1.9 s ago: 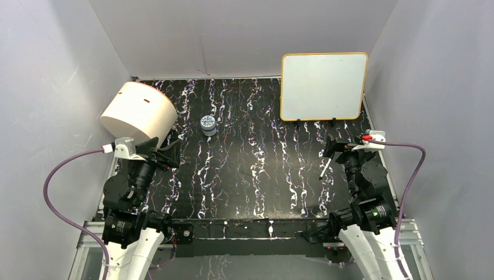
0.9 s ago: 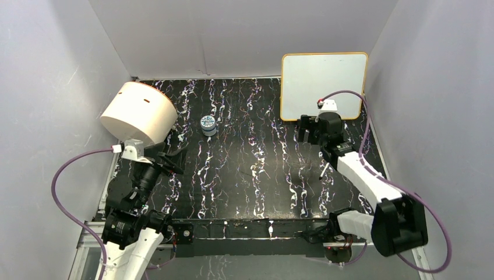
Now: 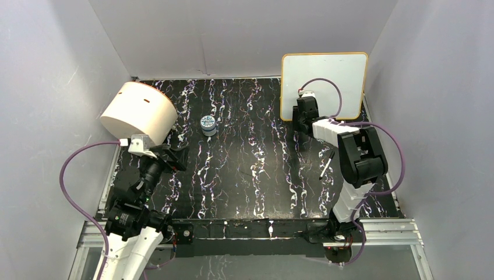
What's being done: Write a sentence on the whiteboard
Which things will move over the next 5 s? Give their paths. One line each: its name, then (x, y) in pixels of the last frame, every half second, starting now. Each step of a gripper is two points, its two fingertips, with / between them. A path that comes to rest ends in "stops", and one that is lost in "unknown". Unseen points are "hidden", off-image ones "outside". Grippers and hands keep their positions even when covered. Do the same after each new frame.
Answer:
yellow-framed whiteboard: (323, 87) (323, 87) (313, 95) (291, 110) (266, 122) (253, 127) stops
robot's right gripper: (296, 125)/(303, 125) (297, 123)/(300, 123) (291, 131)/(294, 131) (274, 151)/(277, 151) (252, 169)/(255, 168) (244, 174)/(246, 172) (241, 177)/(249, 172) (254, 165)/(270, 160) (298, 155)/(317, 156) (321, 162)/(336, 168) (325, 165)/(328, 166)

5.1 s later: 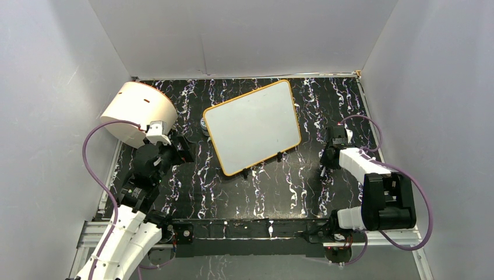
white marker: (326, 166) (309, 158) (291, 150) (267, 151) (251, 154) (247, 154) (245, 154) (245, 152) (246, 148) (247, 144) (248, 144)
black marker cap: hidden hidden (282, 132) (258, 136) (241, 141) (235, 142) (232, 143) (231, 143) (231, 140) stops
robot's left gripper: (173, 143)/(196, 142) (182, 144)/(203, 144) (199, 143)/(216, 140) (215, 145)/(228, 139) (226, 144)/(239, 135) (236, 137)/(239, 134) (235, 138)/(236, 137) (234, 136)/(234, 135) (234, 135)/(234, 133) (235, 131)/(235, 129) (236, 129)/(235, 127)
robot's right gripper: (326, 165)/(326, 165) (321, 161)/(321, 161) (294, 147)/(294, 147) (265, 150)/(265, 150) (248, 152)/(248, 151) (243, 151)/(243, 150) (241, 152)/(241, 152) (238, 158)/(252, 142) (241, 149)/(258, 137) (238, 150)/(252, 141) (237, 147)/(246, 141)

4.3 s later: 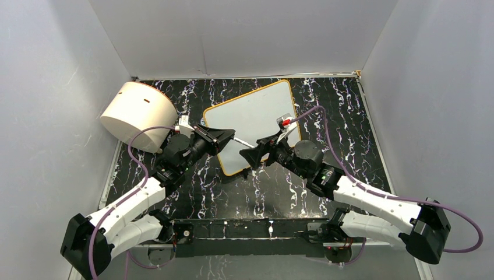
white marker: (247, 145) (248, 144) (249, 143) (249, 143) (249, 144) (249, 145) (249, 150) (248, 155) (255, 156) (258, 155) (261, 155)
black marker cap: (231, 138) (232, 137) (233, 136) (234, 136) (235, 137) (234, 138) (234, 142) (218, 127) (213, 134) hidden hidden
robot's left gripper: (234, 131)/(234, 129) (235, 129)/(235, 127) (236, 129)/(236, 127) (238, 130)/(238, 129) (239, 132)/(239, 130) (236, 130)/(236, 129) (235, 134)/(235, 133) (217, 120)/(217, 119) (210, 131)/(211, 129) (201, 159)/(202, 158) (197, 169)/(199, 169)
robot's right gripper: (241, 150)/(256, 140) (237, 149)/(247, 142) (239, 144)/(246, 140) (242, 143)/(246, 141) (245, 143)/(246, 142) (244, 144)/(245, 143) (245, 148)/(246, 148) (250, 157)/(251, 156) (256, 158)/(257, 157) (260, 156)/(261, 155) (262, 156)/(264, 155)

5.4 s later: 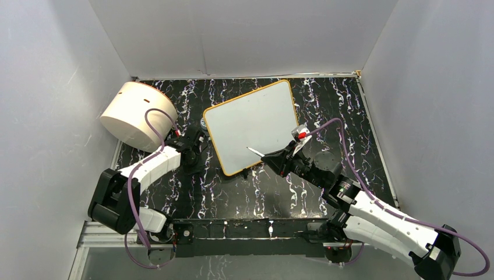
white marker: (261, 155) (261, 155) (259, 150) (260, 148) (260, 146) (258, 144) (257, 141) (256, 137) (250, 139) (242, 140) hidden
robot's left gripper: (197, 172)/(200, 171) (194, 174)/(202, 171) (184, 153)/(201, 148) (185, 117)/(204, 113) (202, 109)/(213, 108) (216, 110)/(218, 110) (219, 114)/(220, 114) stops
robot's right gripper: (262, 156)/(264, 155) (262, 156)/(263, 155) (261, 151)/(262, 150) (262, 147)/(263, 146) (261, 147)/(262, 146) (260, 145)/(262, 144) (258, 141)/(259, 140) (255, 136)/(257, 135) (250, 141)/(252, 140) (237, 140)/(239, 139) (232, 136)/(233, 134)

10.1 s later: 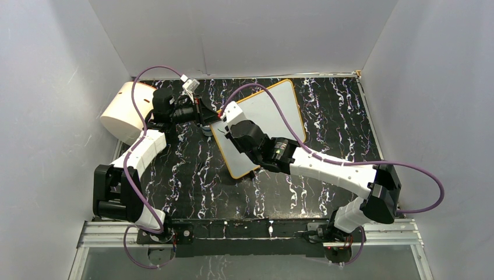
robot's right gripper: (236, 133)/(238, 132) (236, 135)/(237, 133) (235, 137)/(236, 136) (235, 140)/(236, 139) (235, 141)/(236, 140) (236, 144)/(238, 143) (237, 147)/(239, 146) (240, 142)/(242, 141) (239, 141)/(240, 139) (239, 142)/(240, 140) (238, 145)/(239, 143)

